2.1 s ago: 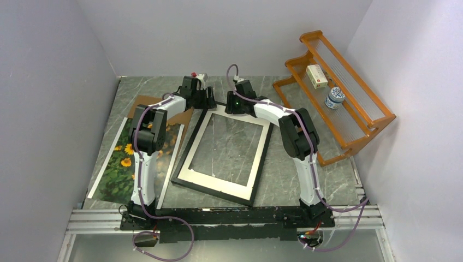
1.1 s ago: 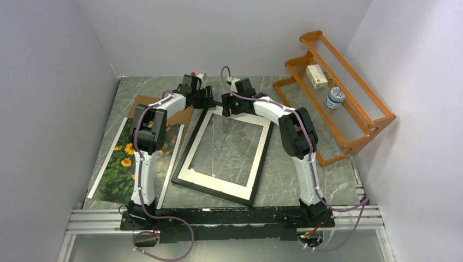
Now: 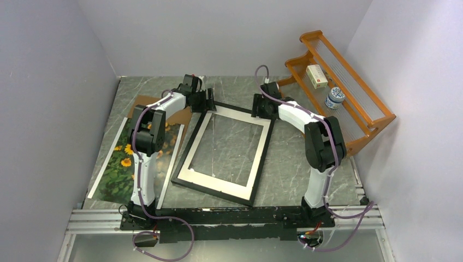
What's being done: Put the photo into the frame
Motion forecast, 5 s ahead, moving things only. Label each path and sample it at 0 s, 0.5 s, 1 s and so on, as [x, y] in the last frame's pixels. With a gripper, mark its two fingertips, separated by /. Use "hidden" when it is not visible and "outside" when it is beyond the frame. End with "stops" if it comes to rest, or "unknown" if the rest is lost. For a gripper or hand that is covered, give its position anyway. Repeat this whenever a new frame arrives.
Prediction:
black picture frame with white mat: [226, 150] [226, 150] [226, 150] [226, 150] [226, 150] [228, 149] [231, 147] [234, 145] [235, 148] [236, 149] [234, 151]
robot's left gripper: [204, 112]/[216, 110] [203, 112]/[216, 110] [200, 112]/[213, 110] [185, 126]/[200, 121] [174, 171]/[190, 161] [176, 190]/[191, 178] [186, 180]/[200, 168] [187, 176]/[201, 165] [180, 166]/[194, 155] [182, 151]/[196, 142] [183, 137]/[197, 130]
robot's right gripper: [253, 115]/[265, 117] [254, 120]/[265, 122] [259, 113]/[271, 115] [269, 133]/[281, 137] [268, 142]/[282, 146] [260, 126]/[274, 130] [249, 103]/[262, 104] [252, 107]/[265, 107] [259, 119]/[272, 119] [272, 133]/[285, 136] [274, 146]/[287, 151]

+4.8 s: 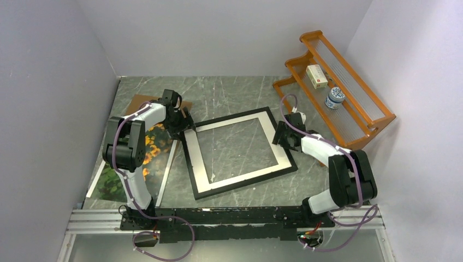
robot's left gripper: [183, 139]/[197, 131] [179, 143]/[195, 136] [176, 163]/[190, 160] [180, 168]/[190, 166] [183, 167]/[186, 166] [185, 166]/[185, 166] [176, 163]/[191, 159] [176, 157]/[190, 153] stops
robot's right gripper: [274, 142]/[287, 146] [274, 152]/[288, 158] [275, 151]/[290, 157] [276, 155]/[290, 160] [275, 156]/[289, 161] [275, 156]/[289, 160] [276, 149]/[290, 154] [276, 139]/[290, 142] [276, 133]/[284, 134] stops

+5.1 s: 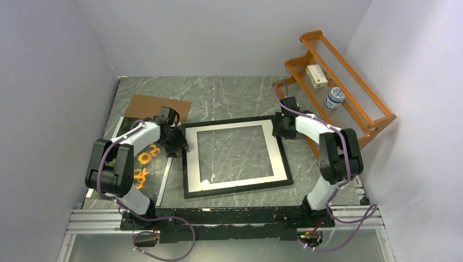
black picture frame with white mat: [233, 155] [233, 155] [233, 155] [233, 155] [234, 155] [234, 154] [234, 147] [234, 141] stops
robot's left gripper: [177, 156]/[188, 151] [177, 156]/[188, 151] [177, 157]/[188, 152] [175, 158]/[190, 151] [173, 156]/[189, 148] [179, 154]/[193, 147] [184, 145]/[197, 139] [185, 140]/[197, 135] [178, 131]/[194, 126] [194, 95]/[207, 92] [199, 107]/[210, 102]
robot's right gripper: [275, 136]/[285, 137] [277, 137]/[283, 138] [278, 137]/[282, 138] [275, 133]/[289, 136] [281, 155]/[297, 160] [275, 161]/[290, 167] [272, 157]/[287, 162] [270, 128]/[284, 133] [278, 127]/[292, 136] [271, 152]/[286, 163] [268, 154]/[282, 165]

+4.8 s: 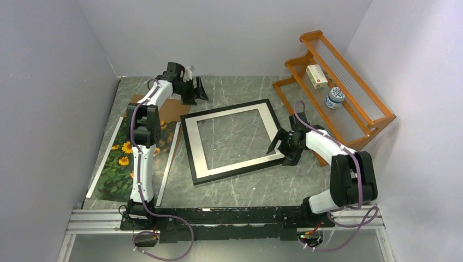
robot's left gripper: [197, 104]/[209, 100] [199, 114]/[209, 110] [194, 129]/[204, 124] [190, 139]/[200, 136] [188, 143]/[198, 140] stops
robot's right gripper: [268, 153]/[283, 163] [268, 148]/[282, 158] [271, 131]/[284, 139] [273, 132]/[284, 137] [277, 138]/[283, 140] [280, 138]/[282, 139] [274, 133]/[286, 139] [269, 142]/[281, 148] [265, 154]/[272, 156] [265, 158]/[273, 160] [266, 158]/[275, 160]

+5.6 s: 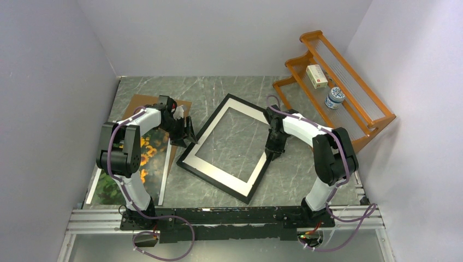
black picture frame with white mat: [234, 145] [232, 141] [229, 138] [229, 138] [229, 138] [229, 138] [229, 138] [229, 138] [229, 138] [229, 138] [230, 134]
robot's right gripper: [269, 158]/[272, 159] [266, 156]/[269, 157] [258, 139]/[270, 142] [254, 157]/[269, 160] [254, 167]/[266, 168] [255, 170]/[266, 171] [255, 170]/[265, 170] [256, 171]/[262, 171] [258, 171]/[261, 172] [255, 160]/[268, 163] [253, 141]/[266, 146]

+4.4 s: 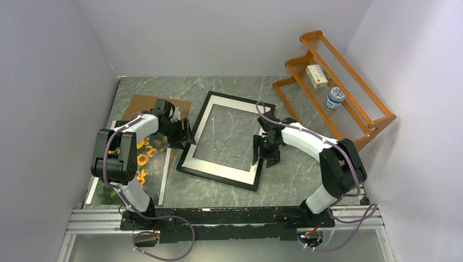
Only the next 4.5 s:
robot's left gripper: [184, 148]/[195, 143] [186, 147]/[198, 142] [190, 150]/[202, 145] [157, 136]/[175, 129] [134, 140]/[151, 128] [134, 154]/[145, 144] [141, 168]/[147, 162] [146, 170]/[151, 164] stops
robot's right gripper: [254, 164]/[267, 166] [254, 143]/[267, 148] [257, 124]/[268, 129] [237, 112]/[248, 117] [174, 164]/[183, 168] [167, 191]/[174, 193] [155, 204]/[162, 205] [152, 201]/[160, 203] [160, 194]/[166, 196] [160, 186]/[170, 188]

